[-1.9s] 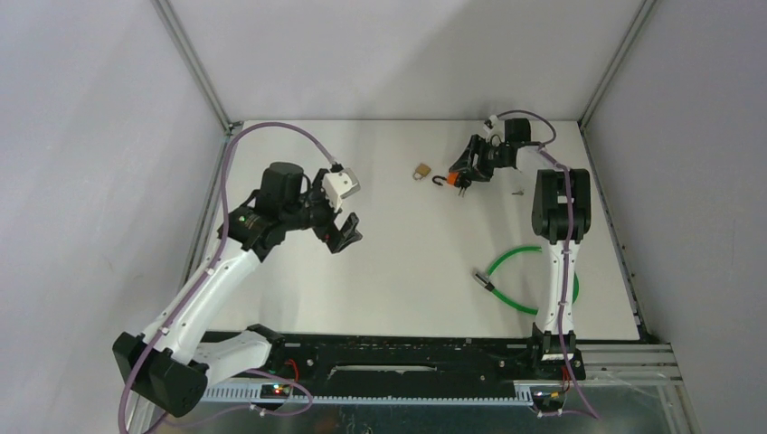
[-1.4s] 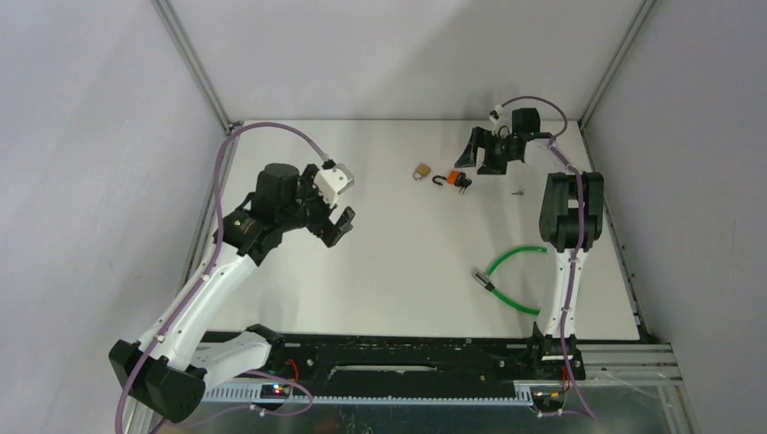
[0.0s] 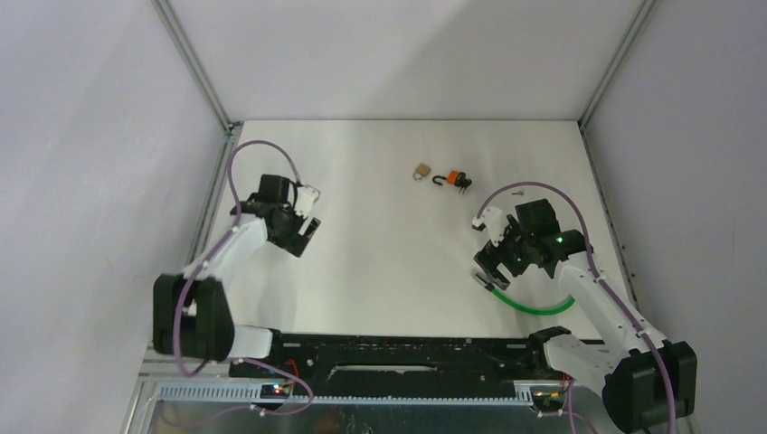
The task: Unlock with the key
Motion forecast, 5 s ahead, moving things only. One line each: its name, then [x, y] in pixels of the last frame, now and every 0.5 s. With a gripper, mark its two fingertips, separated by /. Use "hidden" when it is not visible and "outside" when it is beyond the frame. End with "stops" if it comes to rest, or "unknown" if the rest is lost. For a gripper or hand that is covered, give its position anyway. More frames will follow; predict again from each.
robot's left gripper: [275, 235]/[300, 250] [266, 214]/[281, 220] [275, 222]/[283, 225] [282, 224]/[282, 224] [303, 225]/[303, 225] [278, 226]/[290, 232] [273, 222]/[281, 226] [275, 223]/[280, 226] [280, 226]/[281, 226] [290, 225]/[290, 225] [294, 221]/[298, 223]

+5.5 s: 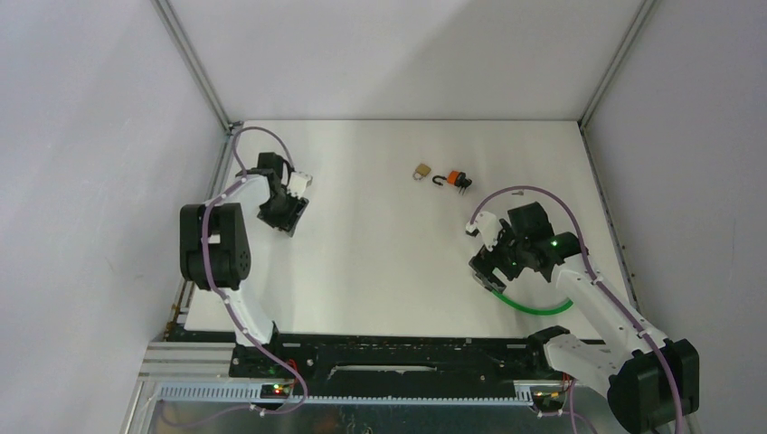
small silver keys on a ring: hidden hidden [282, 228] [291, 227] [317, 226] [342, 225] [380, 234] [408, 245] [409, 250] [409, 252] hidden
robot's left gripper: [276, 227]/[292, 234] [276, 224]/[290, 232] [280, 224]/[289, 230] [287, 226]/[288, 227] [294, 232]/[294, 232] [332, 223]/[332, 223] [399, 220]/[399, 220] [412, 243]/[412, 243] [410, 250]/[410, 250] [411, 252]/[411, 252] [411, 232]/[411, 257]
robot's right gripper: [485, 282]/[502, 256] [485, 282]/[503, 255] [486, 281]/[504, 255] [486, 281]/[504, 255] [486, 282]/[503, 256] [461, 254]/[474, 223] [420, 240]/[422, 205] [417, 253]/[415, 235] [415, 257]/[413, 243] [412, 253]/[412, 253] [417, 239]/[417, 239]

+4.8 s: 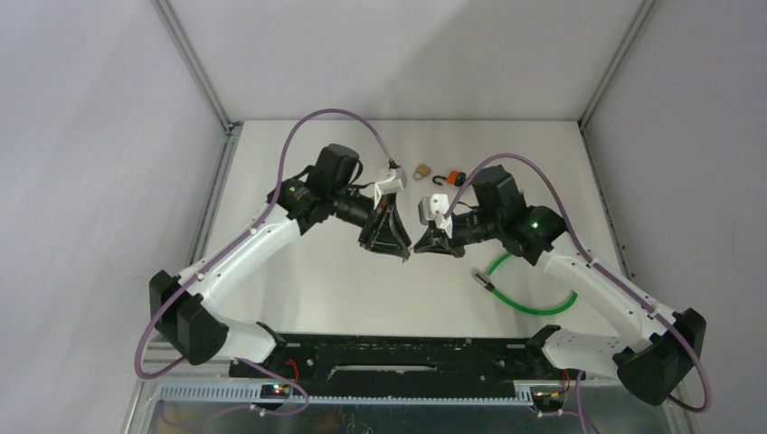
small silver keys on a ring: [409, 253] hidden [426, 215] [429, 210] [433, 216] [433, 214] [433, 218] [434, 223] [435, 229] stops
robot's left gripper: [411, 245]/[410, 255] [413, 212]/[418, 236] [416, 188]/[425, 200] [422, 195]/[432, 198] [430, 190]/[437, 190] [436, 199]/[442, 197] [428, 206]/[434, 211] [432, 210]/[434, 229] [439, 221]/[439, 232] [438, 227]/[438, 231] [439, 228]/[439, 228]
robot's right gripper: [414, 249]/[414, 249] [428, 220]/[428, 220] [437, 211]/[437, 211] [443, 204]/[443, 204] [442, 213]/[442, 213] [443, 212]/[443, 212] [445, 215]/[445, 215] [444, 223]/[444, 223] stops

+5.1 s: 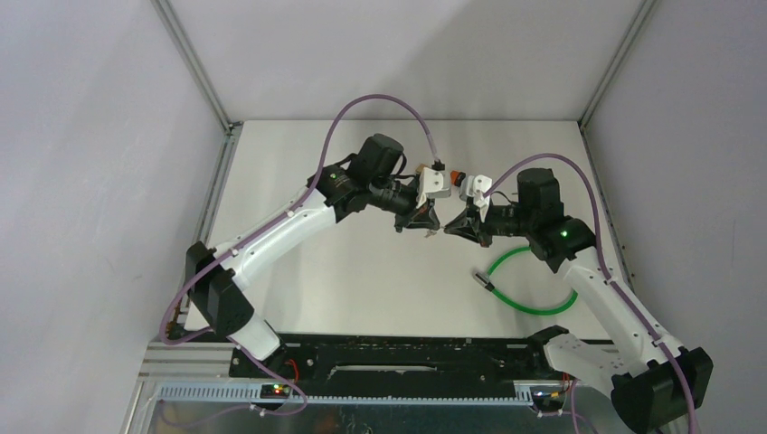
green cable lock: [527, 281] [527, 281] [527, 281] [521, 276] [506, 267] [491, 258] [479, 254] [470, 257] [467, 264] stops
small silver keys on a ring: [434, 230] [419, 236] [398, 250] [393, 256] [394, 259] [394, 261] [401, 267] [415, 278] [437, 283] [453, 286] [452, 287]
robot's left gripper: [440, 227]/[440, 227] [423, 229]/[423, 229] [399, 251]/[399, 251] [397, 253]/[397, 253] [397, 253]/[397, 253] [397, 252]/[397, 252] [409, 265]/[409, 265] [422, 281]/[422, 281] [433, 272]/[433, 272] [429, 271]/[429, 271] [433, 276]/[433, 276]
robot's right gripper: [445, 228]/[445, 228] [457, 240]/[466, 214] [483, 286]/[491, 264] [488, 300]/[495, 281] [487, 294]/[491, 284] [482, 281]/[482, 279] [458, 277]/[458, 274] [460, 284]/[460, 281] [456, 290]/[456, 287] stops

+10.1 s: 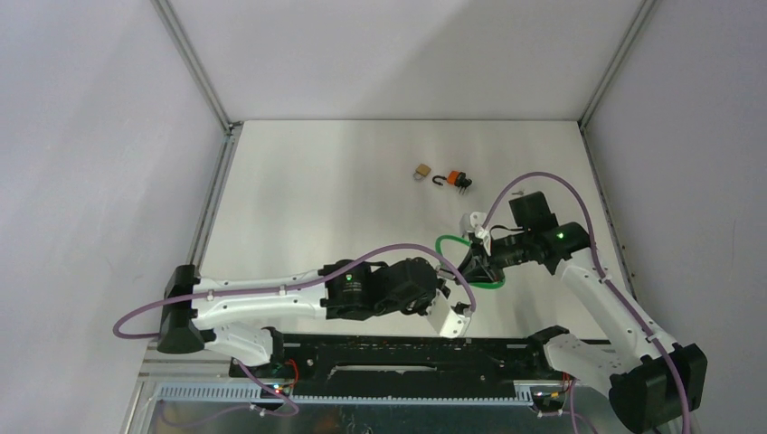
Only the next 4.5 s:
green cable lock: [469, 263] [465, 261] [463, 261] [462, 262] [464, 262] [466, 263] [466, 261] [472, 250] stops
small silver keys on a ring: [441, 277] [438, 271] [436, 268] [437, 266] [438, 264] hidden hidden [431, 252] [437, 246] [440, 246]
robot's left gripper: [432, 272]/[432, 272] [428, 265]/[428, 265] [427, 265]/[427, 265] [430, 266]/[430, 266] [433, 259]/[431, 266] [428, 242]/[427, 265] [426, 249]/[424, 273] [411, 230]/[421, 247] [431, 244]/[441, 241] [437, 245]/[441, 242]
robot's right gripper: [454, 278]/[454, 275] [450, 274]/[450, 271] [449, 274]/[448, 268] [447, 272]/[447, 267] [448, 272]/[448, 268] [450, 270]/[450, 266] [451, 270]/[451, 265] [454, 261]/[455, 256] [458, 256]/[459, 251] [458, 256]/[459, 251]

